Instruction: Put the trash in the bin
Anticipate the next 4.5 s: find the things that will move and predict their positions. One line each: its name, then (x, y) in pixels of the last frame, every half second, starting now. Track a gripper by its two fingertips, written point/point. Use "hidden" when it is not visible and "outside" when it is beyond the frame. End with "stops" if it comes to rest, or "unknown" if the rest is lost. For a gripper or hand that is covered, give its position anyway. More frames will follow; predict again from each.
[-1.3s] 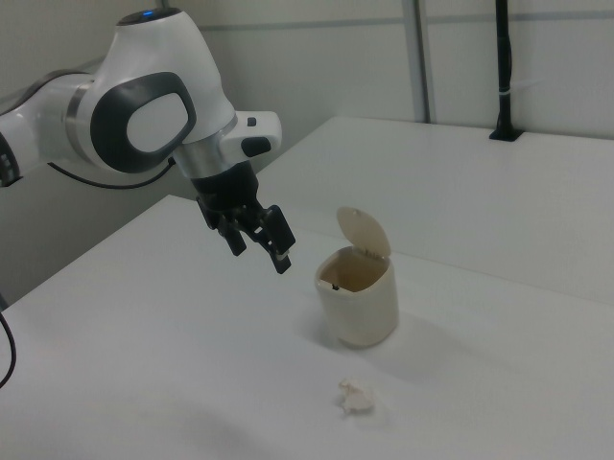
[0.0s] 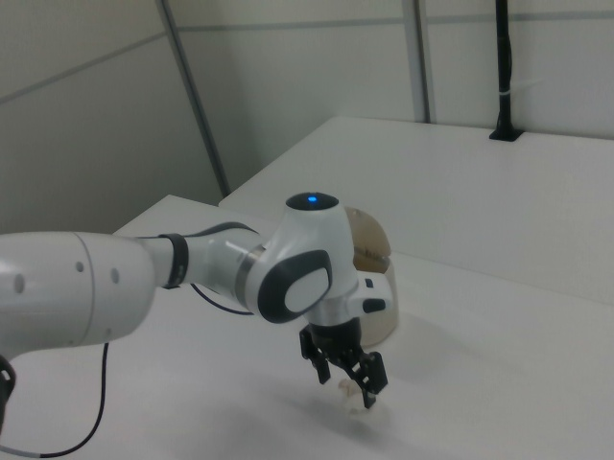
crumpled white paper: (356, 397) (359, 381) (362, 365) (355, 320) (349, 274) hidden hidden hidden hidden hidden
gripper: (368, 402)/(327, 380) (382, 405)/(348, 388) (380, 371)/(362, 362) (355, 281)/(336, 273) (353, 248)/(330, 241) (353, 271)/(315, 253) (305, 276)/(264, 259) (277, 260)/(235, 245) (273, 251)/(230, 238) (274, 254)/(231, 240)

